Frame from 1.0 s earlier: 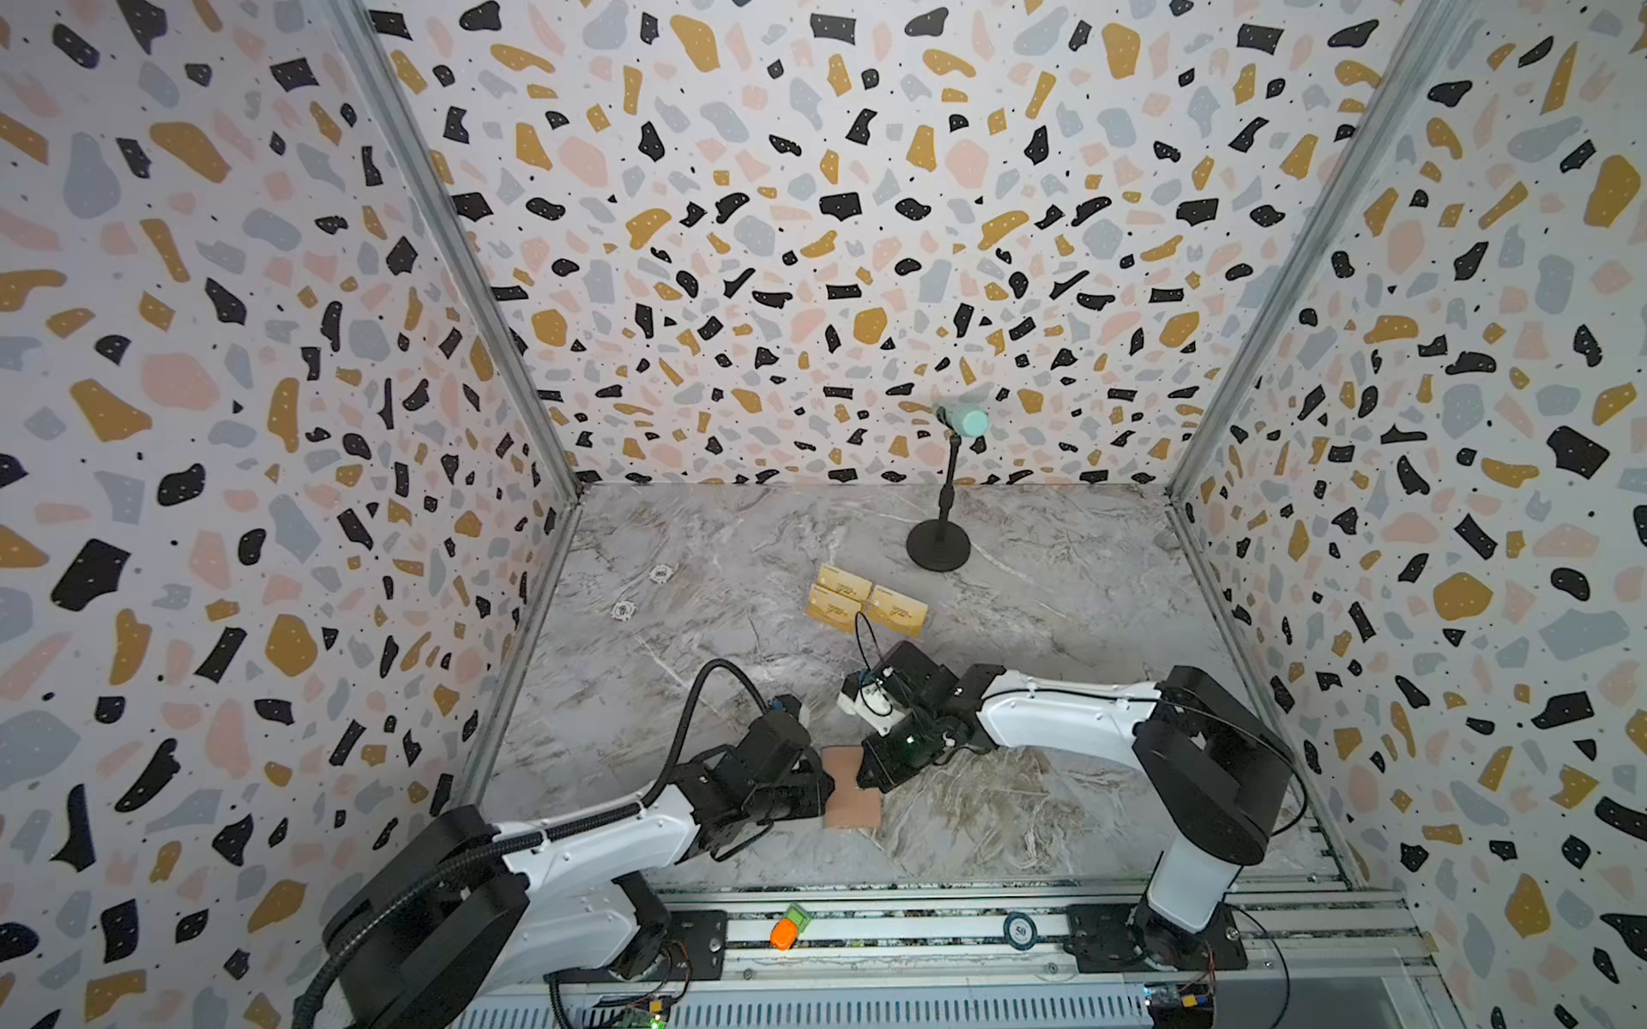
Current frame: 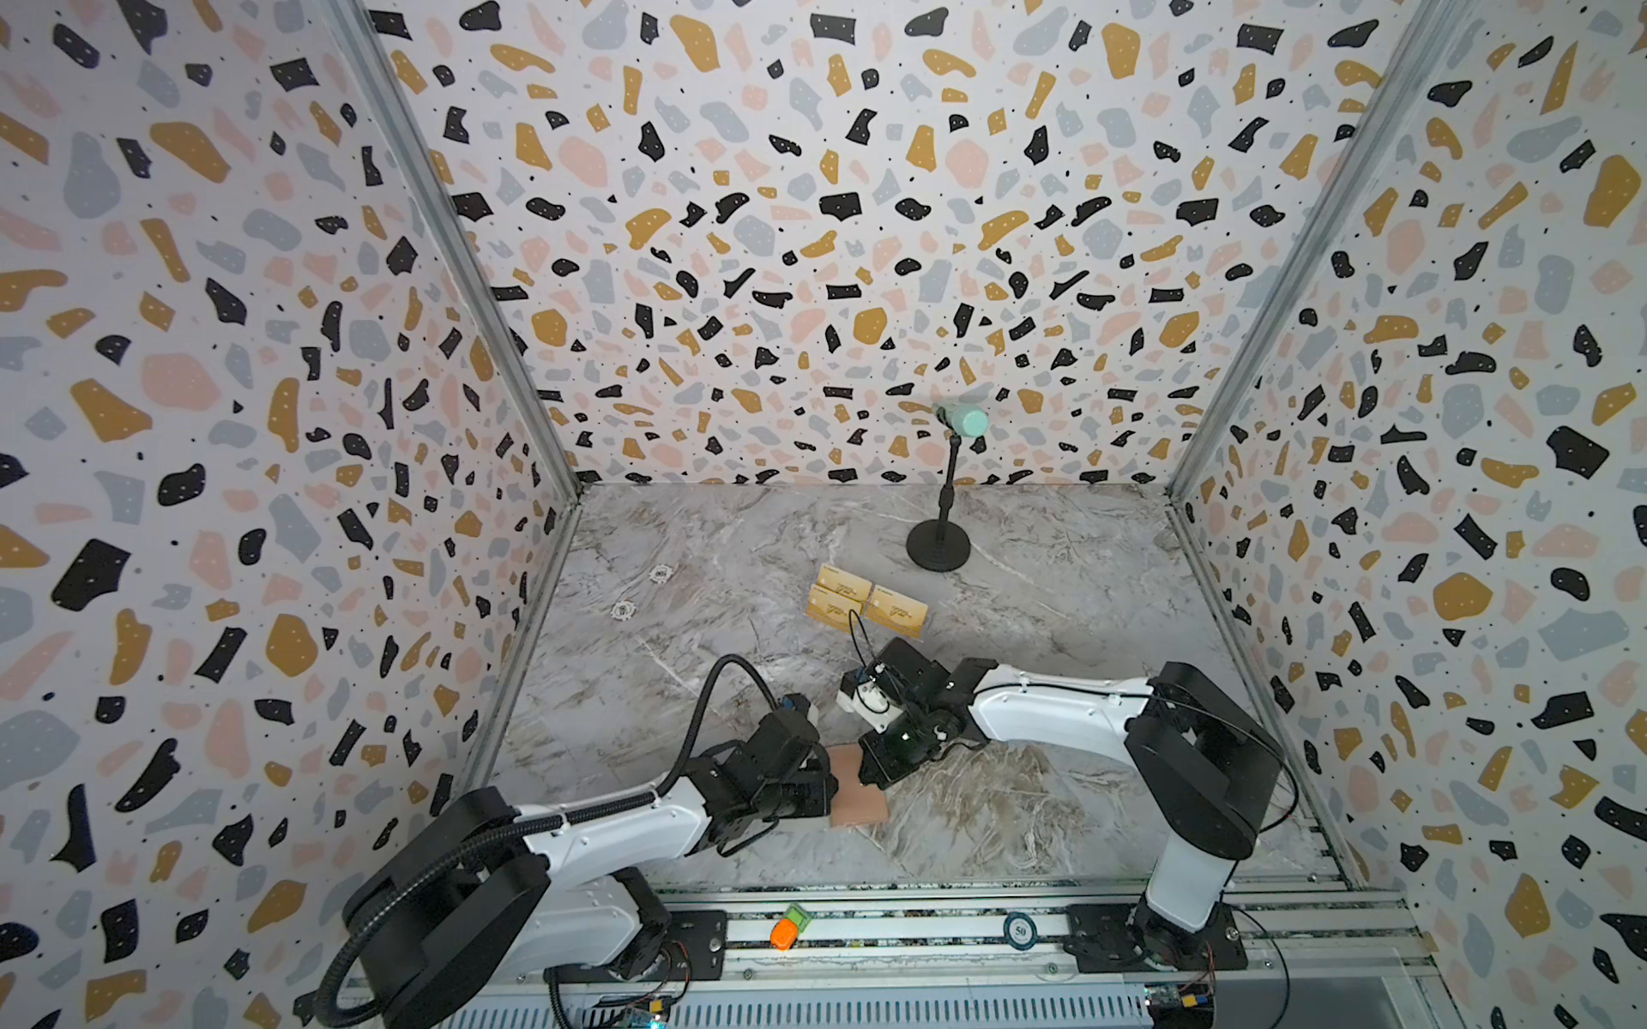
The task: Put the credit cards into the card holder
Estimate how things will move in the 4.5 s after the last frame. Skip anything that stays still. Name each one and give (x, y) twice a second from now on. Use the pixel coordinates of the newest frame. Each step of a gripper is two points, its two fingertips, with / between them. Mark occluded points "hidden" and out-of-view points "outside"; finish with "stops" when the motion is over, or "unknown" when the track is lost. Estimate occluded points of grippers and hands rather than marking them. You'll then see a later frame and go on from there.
robot's left gripper: (828, 788)/(837, 788) (829, 788)/(837, 788) (829, 788)/(837, 788) (829, 788)/(837, 788) (831, 781)/(841, 780) (825, 745)/(851, 742) (628, 632)/(697, 603) (586, 695)/(657, 671) (602, 672)/(669, 651) (598, 664)/(665, 642)
robot's right gripper: (859, 779)/(859, 779) (858, 780)/(858, 780) (859, 784)/(859, 784) (860, 786)/(860, 786) (848, 772)/(857, 767) (860, 725)/(876, 716) (993, 585)/(1057, 573) (1068, 631)/(1133, 630) (1078, 637)/(1140, 640) (1072, 626)/(1134, 627)

